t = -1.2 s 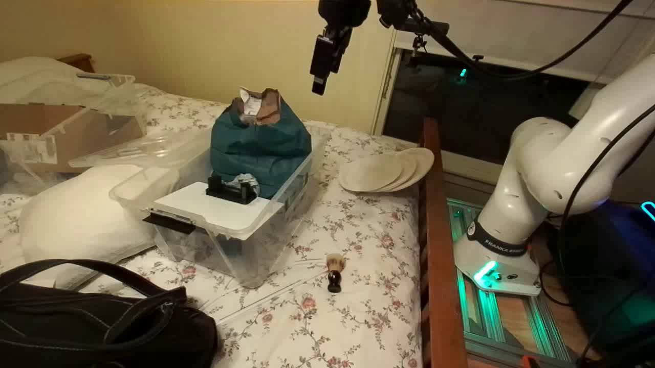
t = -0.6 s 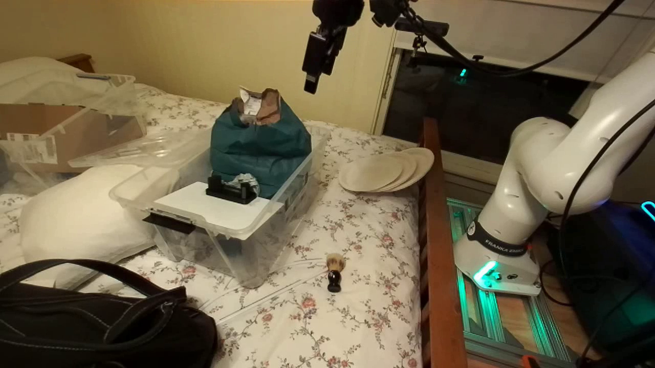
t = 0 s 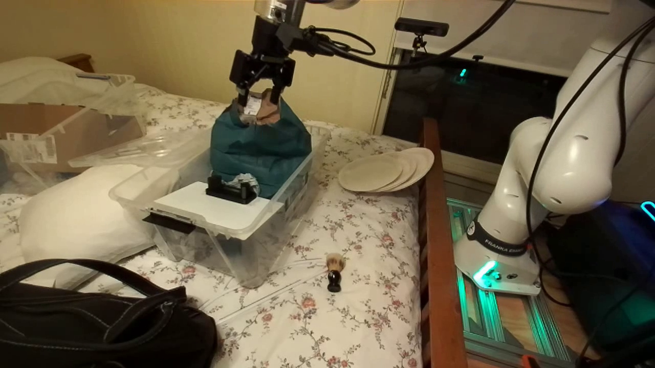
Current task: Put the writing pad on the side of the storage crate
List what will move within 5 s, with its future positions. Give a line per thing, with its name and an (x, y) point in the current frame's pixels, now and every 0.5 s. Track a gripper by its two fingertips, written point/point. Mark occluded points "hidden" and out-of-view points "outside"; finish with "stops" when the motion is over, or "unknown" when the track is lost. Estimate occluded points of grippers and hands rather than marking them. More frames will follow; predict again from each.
white writing pad with black clamp: (216, 208) (216, 208) (216, 208) (216, 208) (216, 208) (216, 208) (216, 208) (216, 208) (216, 208) (207, 192) (198, 175)
gripper: (273, 102)/(244, 104) (271, 103)/(240, 107) (264, 133)/(230, 135) (272, 166)/(239, 166) (268, 170)/(236, 169) (265, 170)/(233, 165) (257, 181)/(224, 176) (254, 186)/(229, 182) (250, 191)/(240, 189) (248, 188)/(238, 187) (237, 159)/(225, 159)

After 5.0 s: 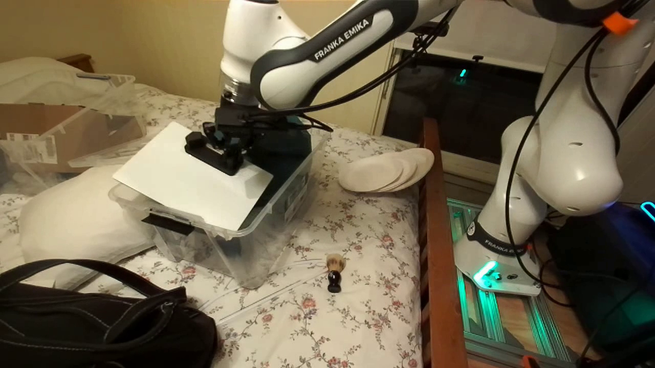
white writing pad with black clamp: (198, 175) (173, 153) (143, 141) (177, 159) (210, 177) (236, 193) (232, 202) (229, 207) (227, 212) stops
gripper: (237, 159)/(225, 159) (221, 133)/(208, 133) (203, 122)/(188, 121) (220, 143)/(206, 142) (267, 152)/(255, 155) (270, 158)/(259, 161) (260, 160)/(251, 165) (252, 161)/(243, 166) (249, 164)/(238, 171) (241, 151)/(210, 166) (231, 161)/(182, 171)

